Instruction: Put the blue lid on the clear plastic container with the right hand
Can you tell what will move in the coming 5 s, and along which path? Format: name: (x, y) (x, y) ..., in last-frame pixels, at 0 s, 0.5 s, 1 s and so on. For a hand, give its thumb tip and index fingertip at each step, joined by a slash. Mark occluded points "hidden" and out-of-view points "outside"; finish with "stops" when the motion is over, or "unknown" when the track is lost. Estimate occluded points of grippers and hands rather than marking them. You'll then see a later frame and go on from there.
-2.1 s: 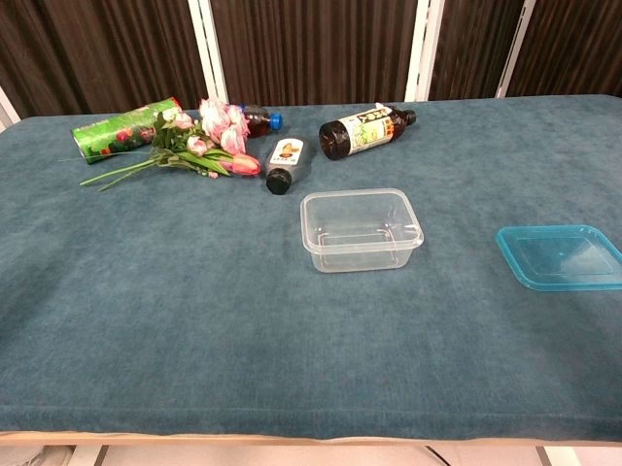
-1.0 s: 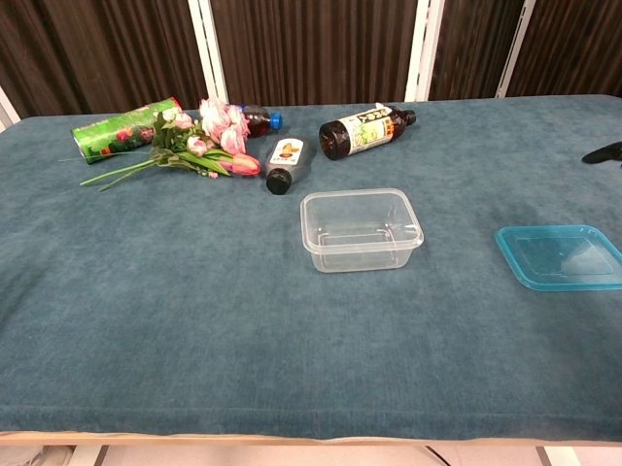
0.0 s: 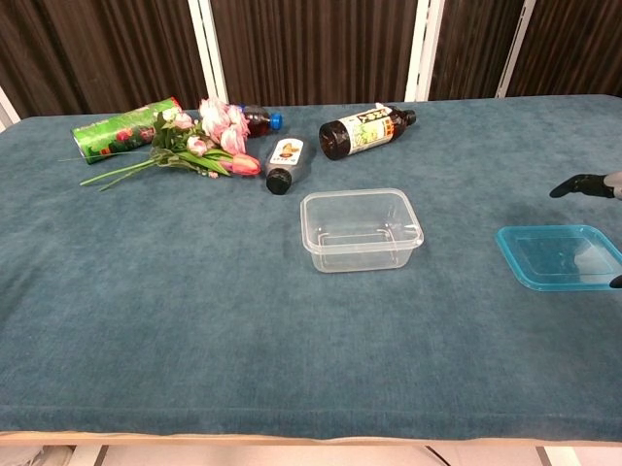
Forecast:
blue plastic lid: (564, 257) (564, 257) (564, 257) (564, 257) (565, 258) (574, 236) (547, 180) (466, 169) (416, 184) (380, 196) (360, 202)
five-fingered robot hand: (611, 284)/(551, 195) (598, 294)/(535, 211) (587, 300)/(525, 219) (585, 301)/(522, 222) (586, 301)/(525, 224) (594, 283)/(535, 199) (564, 233)/(509, 139) (487, 219)/(432, 130) (433, 231)/(384, 148) (396, 243)/(349, 161) (375, 248)/(333, 168)

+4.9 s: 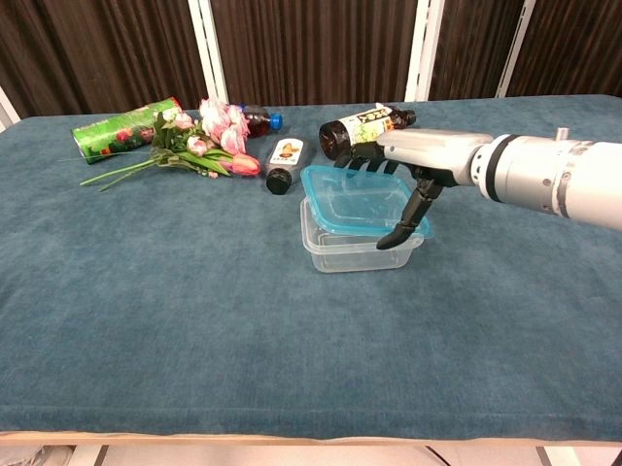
blue plastic lid: (363, 201) (349, 208) (348, 213) (354, 212) (362, 214) stops
five-fingered robot hand: (378, 247)/(335, 166) (363, 251)/(322, 175) (362, 255)/(322, 179) (367, 253)/(328, 178) (374, 255)/(334, 181) (378, 257)/(336, 179) (377, 250)/(335, 178) (372, 226)/(328, 148) (349, 217)/(316, 158) (359, 233)/(327, 179) (360, 235)/(328, 185)

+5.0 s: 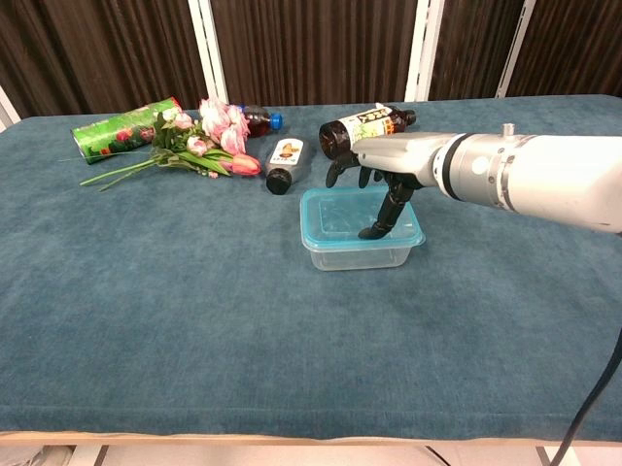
five-fingered robot hand: (360, 235)/(328, 185) (360, 228)/(333, 190) (360, 216)/(334, 192) (359, 226)/(329, 185) (344, 237)/(311, 181) (327, 240)/(294, 185) (327, 238)/(297, 186) (323, 239)/(294, 195) (323, 231)/(299, 198) (328, 231)/(301, 196) (335, 241)/(300, 187)

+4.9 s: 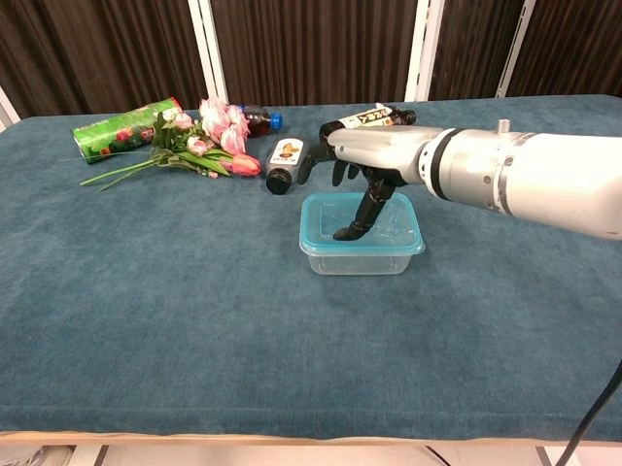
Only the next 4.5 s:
five-fingered robot hand: (334, 237)/(300, 183) (336, 255)/(299, 206) (352, 272)/(307, 220) (352, 289)/(302, 237) (340, 295)/(290, 243) (330, 300)/(281, 248) (333, 300)/(286, 247) (337, 302)/(289, 250) (365, 269)/(315, 207) (500, 209)/(469, 100)

